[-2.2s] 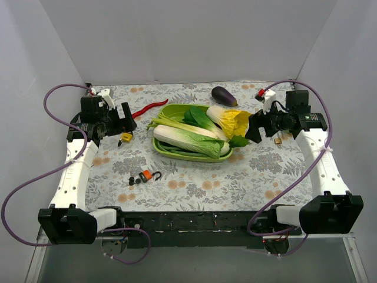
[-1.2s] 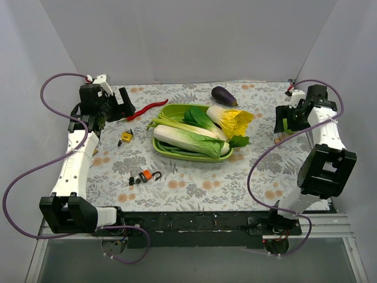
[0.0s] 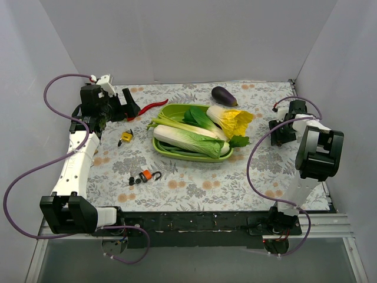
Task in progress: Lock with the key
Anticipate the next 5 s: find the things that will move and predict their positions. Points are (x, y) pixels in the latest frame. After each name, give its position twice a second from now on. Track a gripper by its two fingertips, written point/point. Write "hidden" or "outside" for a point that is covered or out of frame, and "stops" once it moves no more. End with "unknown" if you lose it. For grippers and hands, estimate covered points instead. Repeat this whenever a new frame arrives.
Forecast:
small brass padlock: (278, 139) (278, 140) (279, 141) (269, 132) (241, 138) (220, 151) (217, 154) (215, 154) (214, 153) (213, 151) (212, 148)
robot's left gripper: (120, 112)/(140, 108) (120, 112)/(140, 108) (122, 112)/(141, 108) (134, 107)/(151, 110) (179, 122)/(183, 141) (207, 141)/(208, 158) (211, 149)/(211, 156) (211, 154)/(211, 155) (205, 149)/(205, 150) (205, 148)/(205, 149) (205, 145)/(205, 146)
robot's right gripper: (272, 144)/(283, 142) (274, 141)/(283, 140) (275, 143)/(281, 142) (274, 130)/(279, 127) (240, 145)/(241, 139) (222, 159)/(222, 152) (220, 161)/(219, 154) (219, 164)/(219, 144) (220, 163)/(219, 141) (215, 159)/(214, 143) (211, 151)/(211, 150)

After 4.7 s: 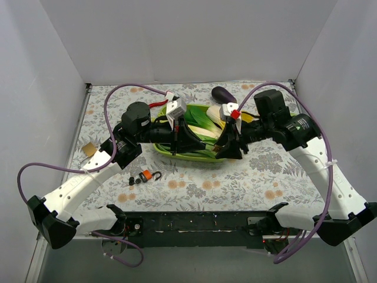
small brass padlock: (214, 148) (210, 147) (209, 149) (208, 150) (207, 152) (199, 148) (200, 148) (202, 147) (200, 143) (194, 133) (193, 130)
robot's left gripper: (206, 146)/(206, 147) (204, 145)/(205, 146) (204, 146)/(204, 147) (203, 150)/(203, 151) (204, 152)/(204, 153) (193, 146)/(193, 147) (193, 146)/(193, 147) (195, 144)/(195, 145) (194, 142)/(194, 143) (187, 131)/(187, 132) (187, 127)/(187, 128)
robot's right gripper: (214, 157)/(213, 146) (210, 152)/(210, 151) (209, 153)/(209, 151) (207, 157)/(207, 156) (206, 159)/(206, 157) (213, 150)/(213, 142) (212, 154)/(212, 142) (210, 153)/(210, 148) (210, 150)/(210, 150) (235, 147)/(235, 147) (285, 150)/(285, 150)

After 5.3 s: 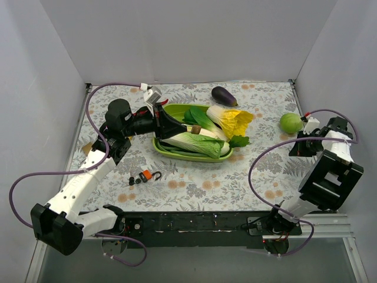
small brass padlock: (193, 129) (193, 132) (192, 134) (192, 135) (192, 136) (195, 142) (197, 143) hidden hidden (243, 121) (257, 137)
robot's left gripper: (187, 127)/(187, 128) (187, 130)/(187, 131) (186, 132)/(187, 133) (186, 133)/(186, 133) (186, 134)/(186, 134) (189, 139)/(189, 139) (191, 141)/(191, 141) (191, 141)/(192, 141) (191, 141)/(192, 141) (182, 136)/(189, 135) (167, 118)/(178, 116)
robot's right gripper: (290, 154)/(290, 154) (295, 155)/(295, 155) (288, 153)/(288, 153) (285, 153)/(285, 153) (282, 153)/(290, 153) (246, 121)/(255, 110) (202, 152)/(204, 132) (196, 151)/(197, 135) (198, 147)/(199, 140) (214, 137)/(217, 130) (273, 146)/(279, 145)

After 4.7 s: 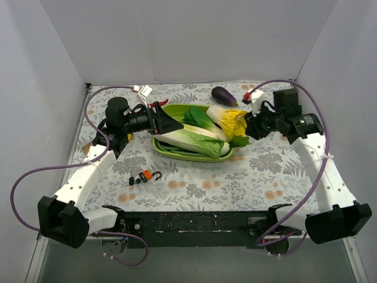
small brass padlock: (243, 121) (268, 149) (275, 157) stops
large brass padlock: (88, 154) hidden hidden hidden (88, 154) (88, 154) (88, 154) (88, 154) (88, 154) (94, 158) (110, 142)
robot's left gripper: (176, 126)/(184, 125) (163, 119)/(175, 116) (160, 121)/(174, 118) (156, 127)/(171, 123) (135, 124)/(151, 121) (94, 126)/(112, 129) (86, 138)/(100, 148) (85, 142)/(97, 153) (88, 146)/(97, 155) (94, 150)/(101, 157) (108, 133)/(114, 140)
robot's right gripper: (245, 132)/(250, 127) (273, 159)/(279, 158) (272, 158)/(278, 157) (270, 158)/(279, 158) (269, 143)/(285, 142) (261, 132)/(276, 126) (253, 131)/(268, 122) (252, 129)/(267, 120) (252, 130)/(267, 121) (246, 127)/(259, 117) (239, 126)/(249, 111)

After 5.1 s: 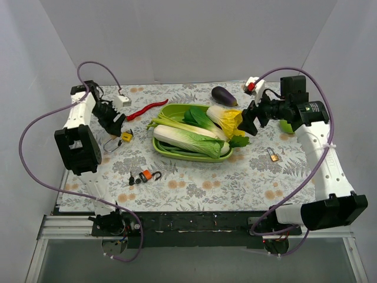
large brass padlock: (113, 139) (166, 140) (192, 158) (193, 169) (195, 177) (193, 180) (193, 179) (199, 157) (198, 152) stops
robot's left gripper: (115, 128)/(121, 135) (171, 125)/(175, 135) (199, 146)/(200, 156) (202, 159)/(201, 168) (206, 166)/(204, 175) (205, 169)/(203, 178) (201, 161)/(200, 171) (173, 143)/(174, 152) (184, 158)/(181, 164) (187, 160)/(187, 161) (187, 153)/(187, 154)
robot's right gripper: (237, 127)/(247, 110) (219, 140)/(224, 116) (209, 168)/(203, 145) (210, 171)/(204, 152) (207, 173)/(203, 161) (200, 173)/(198, 168) (202, 177)/(200, 172) (211, 158)/(211, 153) (206, 156)/(206, 151) (203, 157)/(203, 152) (198, 160)/(200, 144)

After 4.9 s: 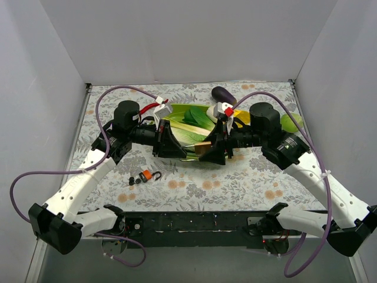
large brass padlock: (198, 150) (194, 154) (194, 153) (193, 154) (193, 155) (194, 157) (195, 158) (197, 162) (196, 162) (192, 153) (191, 144)
robot's left gripper: (187, 154)/(187, 155) (185, 154)/(185, 155) (186, 153)/(186, 154) (187, 152)/(187, 153) (180, 148)/(181, 162) (181, 156)/(181, 157) (183, 157)/(183, 158) (190, 162)/(190, 163) (199, 161)/(199, 162) (187, 144)/(188, 145) (186, 135)/(186, 136)
robot's right gripper: (198, 158)/(200, 145) (201, 163)/(202, 144) (194, 167)/(193, 149) (193, 160)/(192, 156) (195, 162)/(195, 159) (195, 165)/(195, 161) (196, 165)/(195, 162) (198, 172)/(198, 169) (197, 179)/(197, 177) (199, 160)/(199, 153) (205, 156)/(206, 146)

